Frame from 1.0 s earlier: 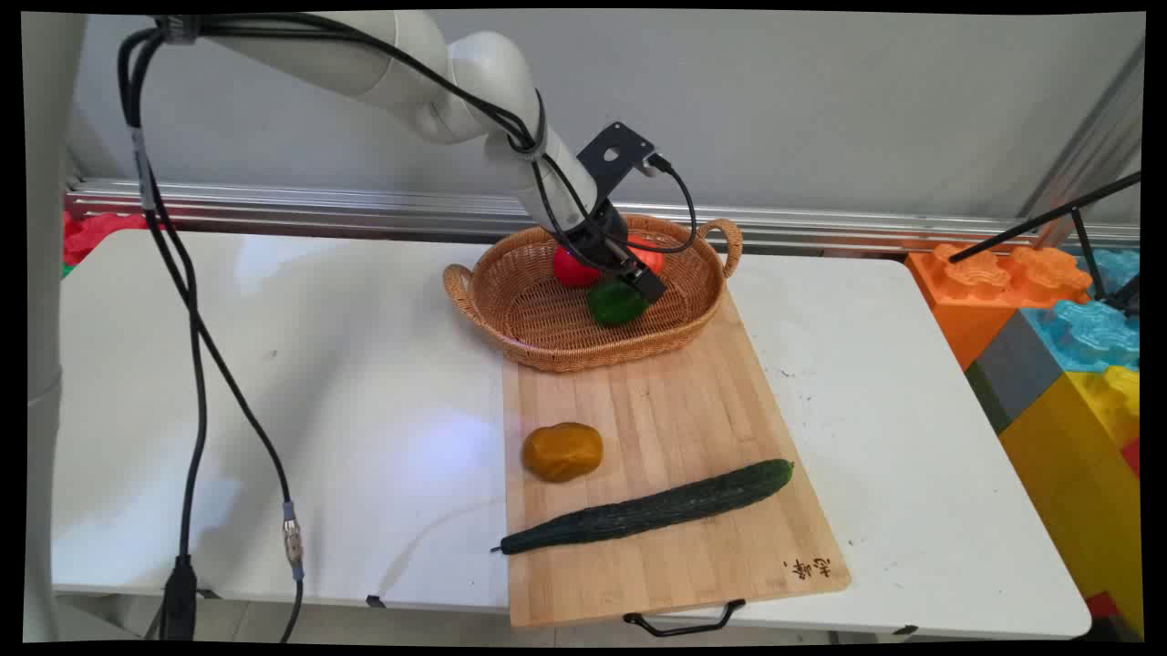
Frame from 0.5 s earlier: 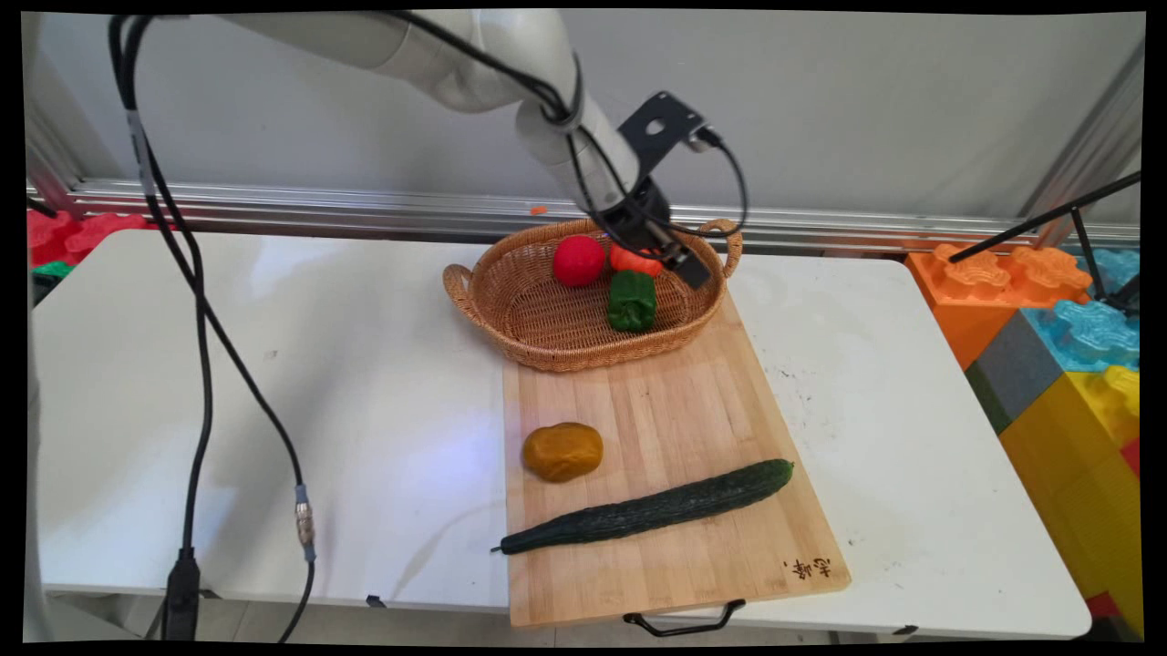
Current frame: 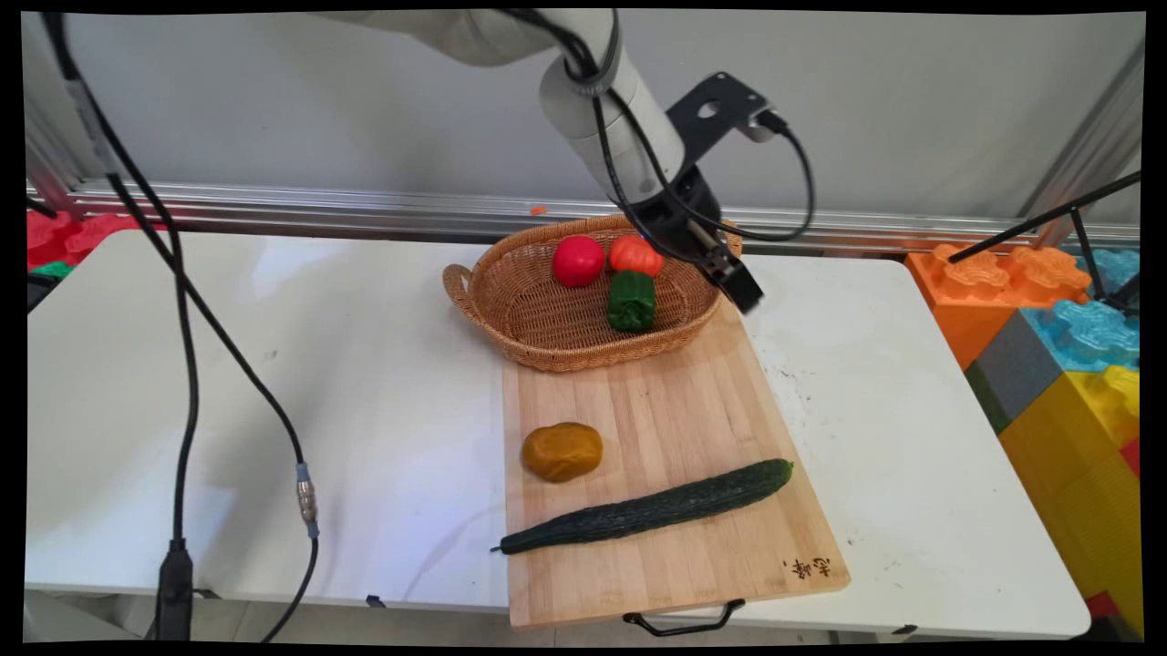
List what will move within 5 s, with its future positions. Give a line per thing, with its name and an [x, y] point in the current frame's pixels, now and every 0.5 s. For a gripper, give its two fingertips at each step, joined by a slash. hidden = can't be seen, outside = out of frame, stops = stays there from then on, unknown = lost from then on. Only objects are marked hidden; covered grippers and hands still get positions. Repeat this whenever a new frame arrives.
long green cucumber: [649, 510] [649, 510] [649, 510] [649, 510] [649, 510] [649, 510] [657, 502] [687, 462] [706, 393] [687, 327] [648, 290]
black robot gripper: [753, 302]/[717, 275] [758, 395]/[730, 350] [723, 463]/[705, 414] [689, 514]/[676, 463] [682, 530]/[668, 480] [679, 532]/[665, 489] [680, 517]/[672, 486] [712, 475]/[703, 444] [726, 406]/[718, 378] [692, 341]/[688, 315] [647, 303]/[646, 278]

